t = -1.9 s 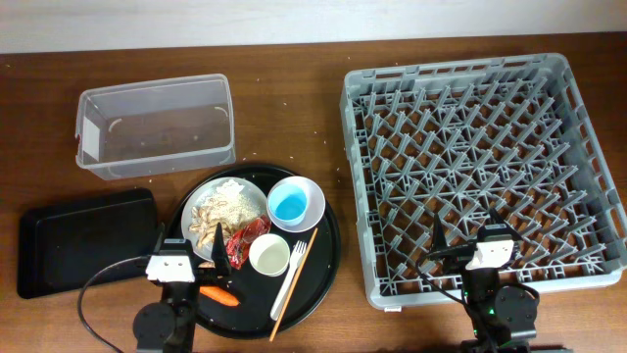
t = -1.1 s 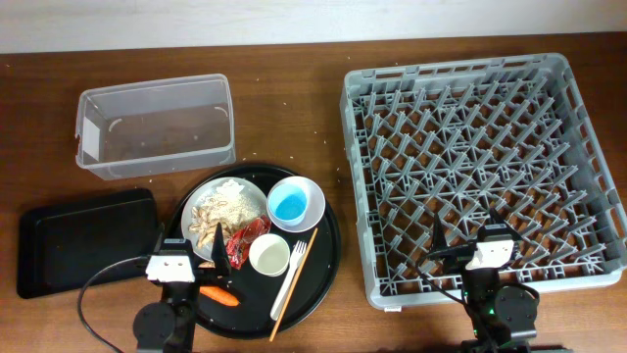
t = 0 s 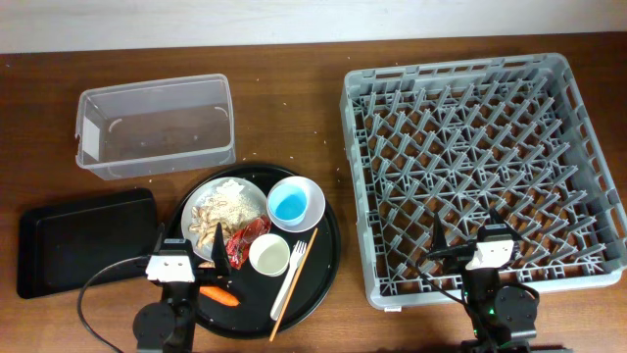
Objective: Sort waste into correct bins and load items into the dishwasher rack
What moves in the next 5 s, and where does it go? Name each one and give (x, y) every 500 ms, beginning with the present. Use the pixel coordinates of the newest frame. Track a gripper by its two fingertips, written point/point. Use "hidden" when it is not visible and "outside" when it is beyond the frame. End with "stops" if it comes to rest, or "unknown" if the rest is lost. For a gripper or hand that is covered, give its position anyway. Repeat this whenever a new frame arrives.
red wrapper: (246, 241) (246, 241) (246, 241) (246, 241) (247, 238) hidden hidden hidden (192, 142) hidden hidden
robot's left gripper: (163, 225)/(216, 225) (162, 224)/(216, 224) (159, 211)/(216, 213) (184, 223)/(233, 222) (227, 251)/(233, 250) (217, 184)/(217, 184) (159, 120)/(196, 115) (192, 194)/(229, 188) (206, 185)/(237, 182) (221, 192)/(235, 191) (190, 142)/(207, 140)
robot's right gripper: (438, 215)/(490, 210) (437, 216)/(487, 213) (445, 213)/(499, 212) (438, 223)/(490, 222) stops

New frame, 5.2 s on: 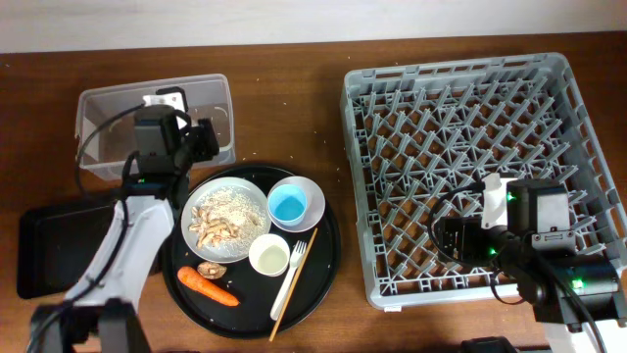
blue cup: (288, 204) (288, 204) (288, 204) (292, 195) (308, 186) (326, 195) (334, 200) (340, 200) (347, 198) (358, 185) (441, 202)
robot's left gripper: (172, 126)/(205, 121) (219, 187)/(261, 184) (257, 201)/(284, 205) (271, 199)/(271, 199) (288, 169)/(288, 169) (306, 181)/(306, 181) (320, 191)/(320, 191) (327, 191)/(327, 191) (331, 187)/(331, 187) (293, 190)/(303, 192) (254, 193)/(266, 195)
robot's right gripper: (437, 228)/(489, 227) (437, 230)/(489, 229) (437, 232)/(490, 231) (437, 232)/(490, 231) (415, 213)/(462, 205) (367, 248)/(371, 207) (360, 233)/(361, 189) (355, 235)/(353, 193) (355, 226)/(354, 198) (362, 208)/(375, 193) (535, 210)/(564, 223)

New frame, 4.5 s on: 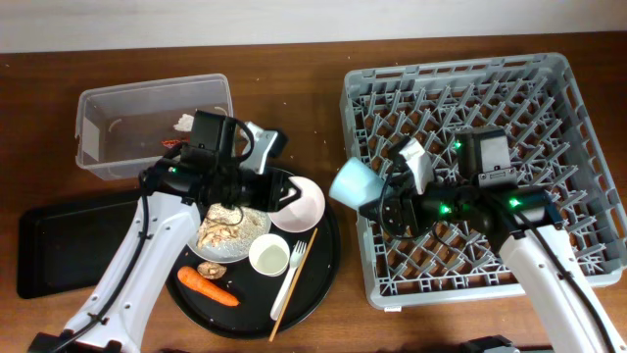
blue cup: (358, 185) (441, 202) (525, 219) (559, 226) hidden hidden hidden hidden hidden hidden (561, 226)
white cup: (269, 255) (269, 255) (269, 255) (269, 255) (269, 255) (269, 254) (284, 221) (311, 202) (339, 206) (336, 205) (483, 173)
robot's left gripper: (293, 190)/(303, 192) (254, 193)/(266, 195) (254, 194)/(266, 195) (250, 195)/(270, 197) (239, 241)/(261, 242) (243, 254)/(254, 254) (264, 237)/(264, 237) (298, 184)/(298, 184) (319, 199)/(319, 199) (317, 191)/(319, 199) (266, 210)/(279, 213)
robot's right gripper: (362, 208)/(375, 193) (535, 210)/(564, 223) (551, 218)/(587, 245) (519, 192)/(551, 225) (419, 215)/(467, 218) (418, 217)/(471, 221) (419, 217)/(471, 221) (368, 218)/(387, 183) (345, 231)/(351, 191) (347, 225)/(353, 198) (479, 186)/(507, 190)

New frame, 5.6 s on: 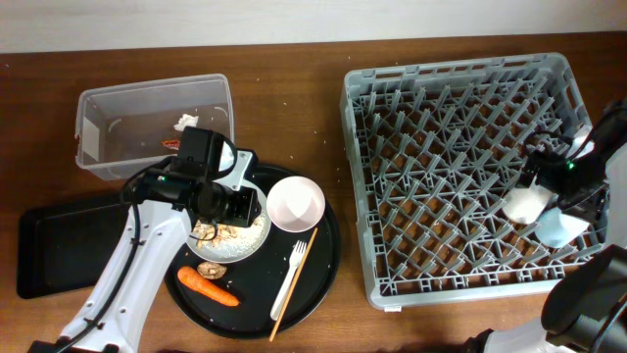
pink bowl: (296, 204) (296, 204) (296, 204) (296, 204) (296, 204) (384, 159) (490, 104) hidden (532, 91) (513, 88) hidden
robot's left gripper: (243, 206)/(259, 209) (240, 206)/(261, 209) (156, 232)/(199, 216) stops
robot's right gripper: (517, 186)/(562, 210) (462, 182)/(499, 201) (293, 205)/(335, 180) (305, 201)/(332, 195) (316, 201)/(326, 199) (329, 194)/(330, 194) (542, 105)/(543, 105) (595, 80)/(596, 80) (535, 89)/(535, 89) (495, 117)/(502, 115) (468, 125)/(510, 130)

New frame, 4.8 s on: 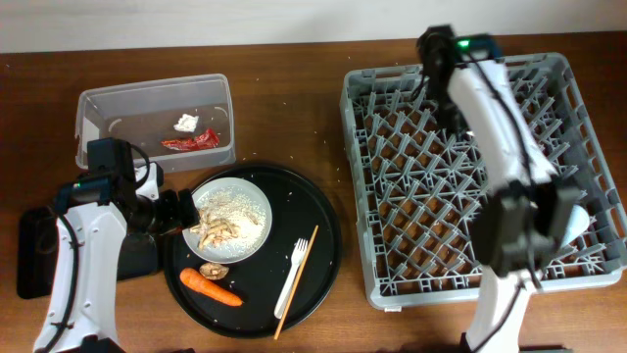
wooden chopstick: (296, 282) (296, 282) (296, 282) (297, 282) (299, 280) (425, 187) (403, 222) (400, 224) (398, 227) stops
white plastic fork: (291, 277) (291, 277) (291, 277) (287, 277) (281, 277) (281, 277) (281, 277) (281, 276) (281, 275) (280, 274) (330, 265)
robot's right gripper: (472, 131)/(492, 129) (369, 176)/(405, 171) (288, 273)/(317, 270) (287, 285)/(304, 285) (297, 283)/(298, 283) (424, 185)/(424, 185) (400, 222)/(406, 222) (346, 209)/(371, 205) (266, 277)/(291, 270) (279, 268)/(279, 268) (371, 209)/(372, 208)

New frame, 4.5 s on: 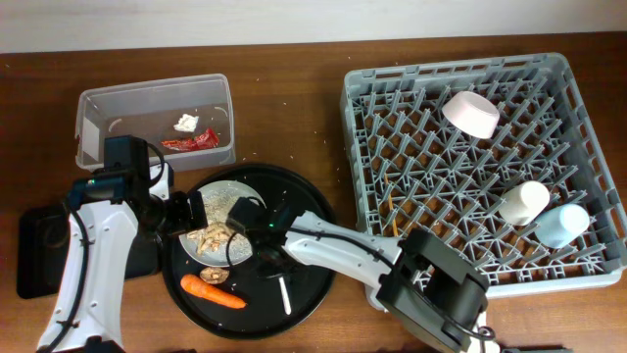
white plastic fork: (280, 274) (330, 265) (379, 257) (409, 252) stops
carrot: (212, 291) (212, 291) (212, 291) (212, 291) (212, 291) (212, 291) (210, 290) (204, 285) (199, 277) (201, 281) (194, 290)
brown food scrap: (214, 275) (214, 275) (214, 275) (214, 275) (214, 275) (214, 275) (213, 273) (209, 267) (205, 261) (207, 264) (201, 272)
robot's left gripper: (156, 233)/(204, 218) (156, 233)/(204, 218) (156, 232)/(204, 218) (156, 233)/(204, 218) (181, 217)/(227, 207) (258, 208)/(300, 211) (263, 206)/(305, 206) (267, 214)/(309, 214) (271, 219)/(285, 219) (272, 219)/(276, 219) (262, 221)/(263, 221)
robot's right gripper: (279, 268)/(279, 268) (371, 209)/(372, 208) (409, 220)/(413, 220) (399, 220)/(418, 219) (424, 213)/(457, 215) (473, 224)/(516, 237) (472, 224)/(514, 237) (472, 225)/(514, 238) stops

